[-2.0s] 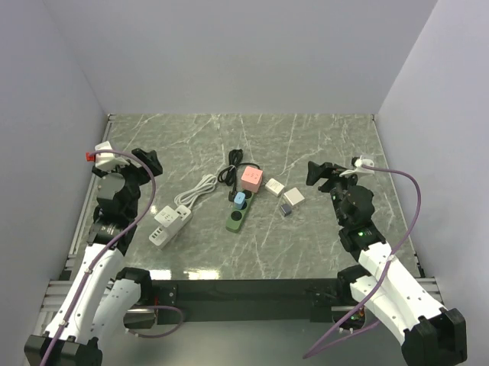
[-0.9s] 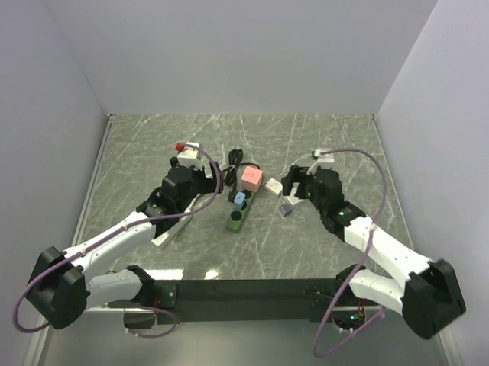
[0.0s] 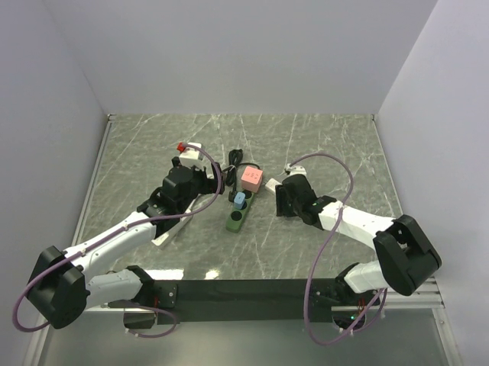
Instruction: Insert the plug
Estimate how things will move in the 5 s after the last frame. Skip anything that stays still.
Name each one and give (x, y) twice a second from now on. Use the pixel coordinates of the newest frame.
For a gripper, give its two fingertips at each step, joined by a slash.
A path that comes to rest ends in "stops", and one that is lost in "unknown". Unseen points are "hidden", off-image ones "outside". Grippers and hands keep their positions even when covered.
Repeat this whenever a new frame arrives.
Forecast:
small grey plug: hidden hidden hidden hidden (252, 213) (252, 220) (252, 220) (251, 217) (245, 214) (243, 218) (242, 221)
robot's left gripper: (200, 169)/(225, 173) (200, 169)/(225, 173) (212, 172)/(235, 179) (224, 190)/(242, 200) (236, 201)/(247, 213) (245, 208)/(253, 217) (251, 212)/(255, 215) (252, 212)/(255, 214) (249, 208)/(249, 208) (247, 214)/(248, 213) (246, 219)/(248, 216)
robot's right gripper: (277, 207)/(291, 206) (278, 211)/(291, 210) (268, 210)/(275, 207) (246, 214)/(252, 208) (246, 216)/(251, 209) (245, 221)/(250, 214) (246, 220)/(254, 209) (250, 220)/(269, 199) (244, 232)/(262, 209) (247, 225)/(267, 206) (245, 230)/(259, 216)

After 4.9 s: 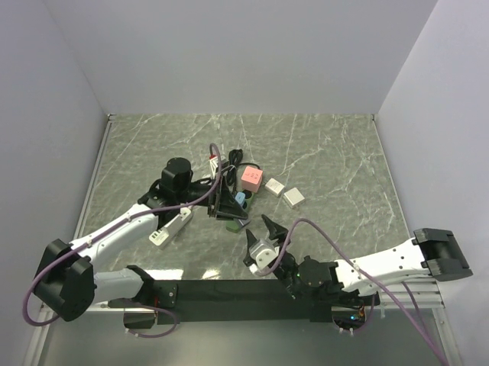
small grey plug: (242, 221) (244, 220) (244, 219) (244, 217) (244, 217) (243, 219) (242, 219) (242, 218) (252, 210) (274, 185) hidden
robot's left gripper: (246, 219)/(247, 216) (247, 218)/(249, 215) (248, 216)/(249, 213) (248, 213)/(248, 210) (248, 213)/(249, 210) (248, 216)/(248, 213) (247, 214)/(247, 212) (247, 214)/(246, 212) (247, 208)/(246, 207) (227, 184)/(238, 188) (215, 205)/(232, 208)
robot's right gripper: (246, 229)/(260, 215) (252, 227)/(267, 213) (247, 235)/(262, 218) (244, 225)/(259, 210) (238, 226)/(249, 213) (236, 221)/(246, 210) (235, 222)/(244, 210) (236, 220)/(243, 212) (246, 216)/(253, 208) (269, 186)/(278, 182) (263, 189)/(270, 188)

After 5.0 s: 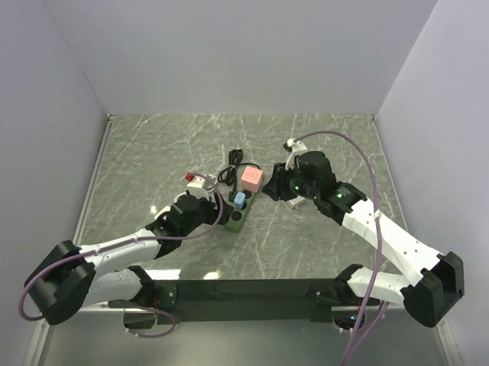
green power strip: (242, 207) (243, 207) (246, 207) (265, 212) stops
pink cube socket: (251, 178) (251, 178) (254, 178) (261, 183) (261, 183) (261, 183) (261, 183) (261, 183) (261, 183) (261, 183) hidden
light blue plug: (240, 200) (240, 200) (244, 199) (264, 207) stops
robot's left gripper: (215, 204)/(233, 207) (223, 211)/(236, 214) (237, 214)/(248, 217) (264, 233)/(276, 238) (249, 218)/(264, 223) (212, 203)/(227, 204) (209, 203)/(224, 204) stops
robot's right gripper: (263, 189)/(270, 187) (259, 192)/(266, 190) (259, 193)/(266, 191) (262, 196)/(269, 194) (264, 186)/(271, 184) (260, 195)/(267, 193) (255, 192)/(262, 190) (257, 192)/(264, 190) (258, 194)/(265, 191) (262, 197)/(269, 195) (257, 200)/(264, 198)

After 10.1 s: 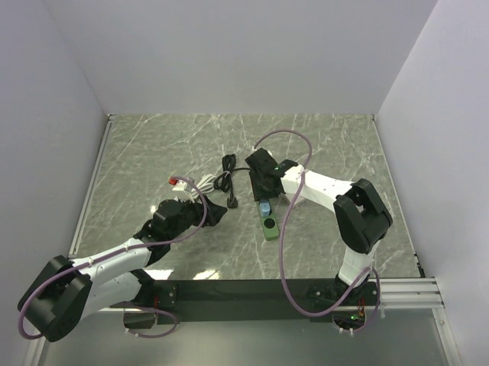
larger white adapter: (293, 197) (293, 197) (293, 197) (293, 197) (293, 197) (293, 197) (292, 196) (267, 196) (266, 197) (263, 197) (251, 203)
robot's left gripper: (211, 207)/(226, 208) (210, 208)/(226, 209) (208, 209)/(223, 210) (208, 207)/(223, 208) (208, 207)/(223, 208) (207, 208)/(222, 209) (211, 203)/(225, 204) (245, 195)/(256, 199) (254, 194)/(265, 197) (264, 196)/(268, 198) (244, 194)/(249, 198)
robot's right gripper: (258, 200)/(266, 199) (256, 208)/(276, 203) (262, 193)/(285, 189) (286, 189)/(309, 189) (284, 194)/(305, 193) (285, 200)/(303, 198) (286, 198)/(300, 196) (265, 203)/(279, 197) (261, 205)/(275, 199) (259, 207)/(273, 201) (254, 208)/(272, 193)

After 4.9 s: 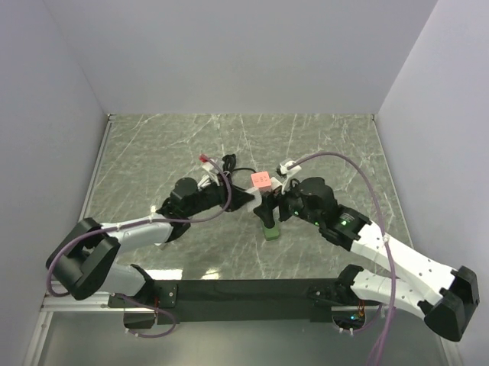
larger white adapter: (253, 199) (244, 220) (242, 227) (241, 230) (239, 230) (243, 216) (216, 206) (195, 202) (189, 207) hidden hidden
robot's left gripper: (250, 193)/(254, 196) (244, 215)/(245, 222) (243, 221)/(243, 229) (243, 226)/(243, 233) (240, 215)/(242, 228) (191, 193)/(210, 194) (160, 209)/(181, 197) (154, 216)/(174, 199) stops
robot's right gripper: (254, 209)/(273, 196) (252, 216)/(261, 196) (246, 237)/(247, 220) (241, 237)/(242, 229) (239, 235)/(241, 228) (242, 219)/(246, 213) (216, 207)/(222, 201) (193, 210)/(198, 204) (185, 215)/(191, 209) stops

